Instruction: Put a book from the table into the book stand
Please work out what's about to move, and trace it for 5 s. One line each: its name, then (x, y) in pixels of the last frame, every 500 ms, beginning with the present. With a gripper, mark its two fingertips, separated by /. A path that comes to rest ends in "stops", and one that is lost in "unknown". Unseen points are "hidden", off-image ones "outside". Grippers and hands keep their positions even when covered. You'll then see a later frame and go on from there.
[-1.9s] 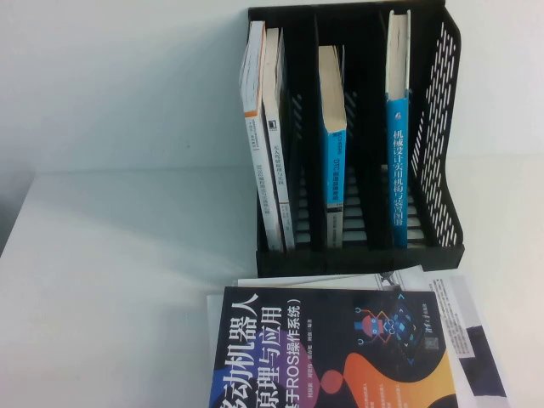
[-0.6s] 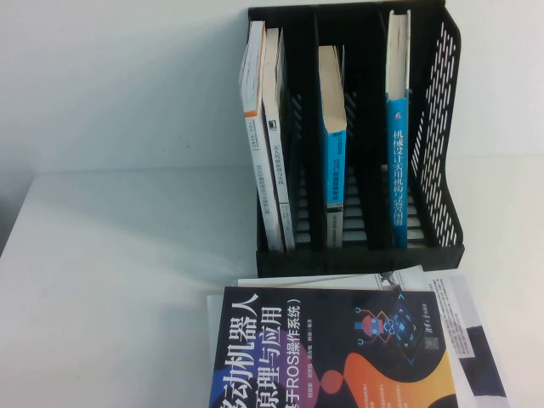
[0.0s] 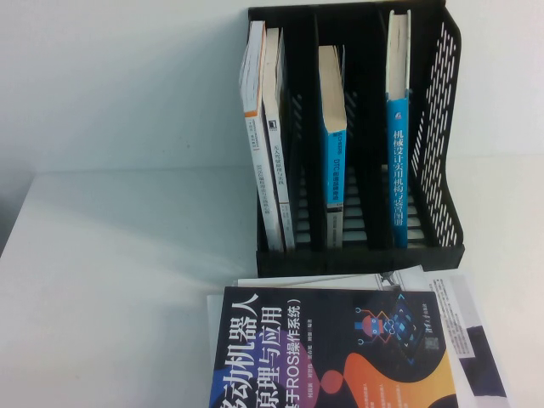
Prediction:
dark book with orange and purple cover: (332, 370) (332, 370) (332, 370) (332, 370) (332, 370) (332, 370) (332, 370) (332, 370) (332, 370) (315, 367) (285, 368)
robot's left gripper: outside (2, 390)/(2, 390) outside outside outside outside (57, 268)/(57, 268) (116, 324)/(116, 324) (134, 338)/(134, 338) (143, 338)/(143, 338) (152, 332)/(152, 332)
robot's right gripper: outside outside outside outside outside outside outside (508, 322)/(508, 322) (461, 358)/(461, 358) (432, 363)/(432, 363) (401, 370)/(401, 370)

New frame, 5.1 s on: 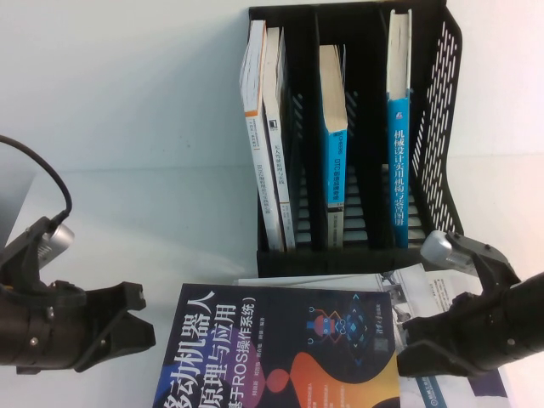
dark book with orange and purple cover: (279, 369) (279, 369) (279, 369) (279, 369) (283, 368) (286, 367) (286, 367) (283, 366) (261, 344) (215, 294) (168, 243)
robot's left gripper: (152, 333)/(152, 333) (138, 338)/(158, 327) (139, 370)/(167, 359) (180, 375)/(204, 361) (201, 377)/(219, 359) (121, 339)/(132, 305) (168, 368)/(192, 338) (182, 350)/(203, 320) (208, 369)/(221, 344) (178, 333)/(181, 327) (117, 212)/(124, 207)
robot's right gripper: (400, 367)/(400, 367) (399, 372)/(399, 372) (401, 399)/(401, 399) (402, 405)/(402, 405) outside outside outside outside (399, 401)/(399, 401) (404, 406)/(404, 406) (409, 308)/(409, 308)

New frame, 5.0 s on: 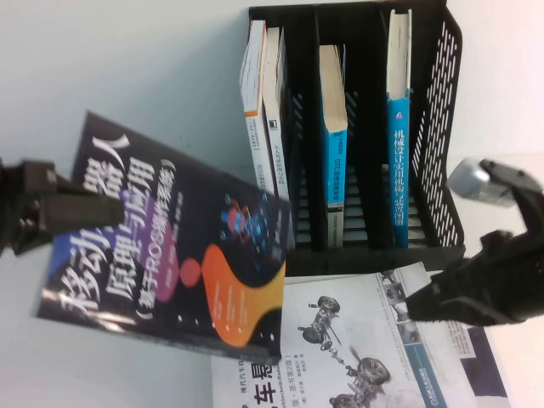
dark book with orange and purple cover: (168, 243) (203, 230) (275, 205) (328, 174) (323, 161) (329, 121) (324, 130) (325, 131) (327, 130) (332, 131) (344, 182)
book with blue and grey spine: (333, 145) (333, 145) hidden hidden hidden (323, 148) (317, 149) (317, 149) (319, 148) (320, 148) (326, 146)
robot's left gripper: (117, 212)/(124, 207) (143, 198)/(156, 195) (272, 164)/(285, 163) (319, 131)/(332, 130) (320, 108)/(333, 107) (313, 42)/(325, 39) (308, 58)/(320, 56) (276, 33)/(289, 31) (310, 39)/(322, 38) (328, 52)/(339, 52) (315, 27)/(345, 27)
robot's right gripper: (409, 308)/(409, 308) (479, 268)/(479, 268) (542, 283)/(542, 283) outside outside outside stops

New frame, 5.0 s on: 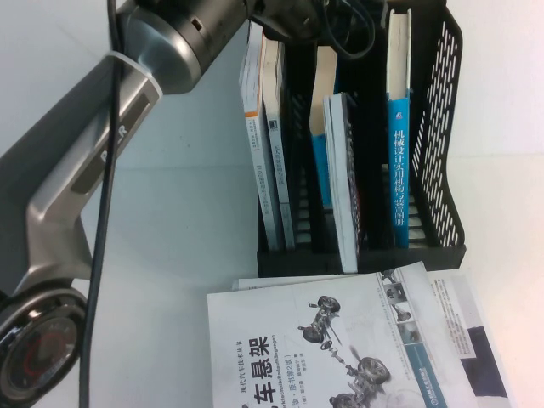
dark book with orange and purple cover: (344, 182) (345, 184) (345, 185) (345, 185) (345, 176) (343, 110) (347, 129) (348, 136) stops
robot's left gripper: (316, 29)/(345, 30) (297, 71)/(324, 73) outside outside (218, 33)/(218, 33) (179, 105)/(180, 105) (172, 133)/(172, 133) (184, 167)/(184, 167) (215, 255)/(215, 255) (219, 248)/(220, 248) (163, 214)/(163, 214)
robot's right gripper: outside outside (422, 298)/(422, 298) (363, 303)/(363, 303) (335, 271)/(335, 271) (331, 150)/(331, 150) (329, 129)/(329, 129) (389, 86)/(389, 86) (539, 181)/(539, 181) outside outside

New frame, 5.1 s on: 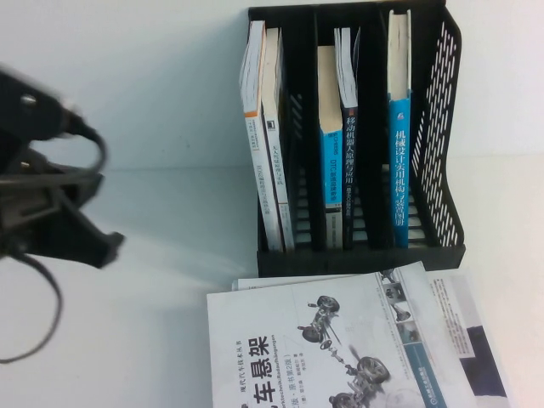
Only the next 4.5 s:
robot's left gripper: (92, 178)/(93, 178) outside outside outside stops

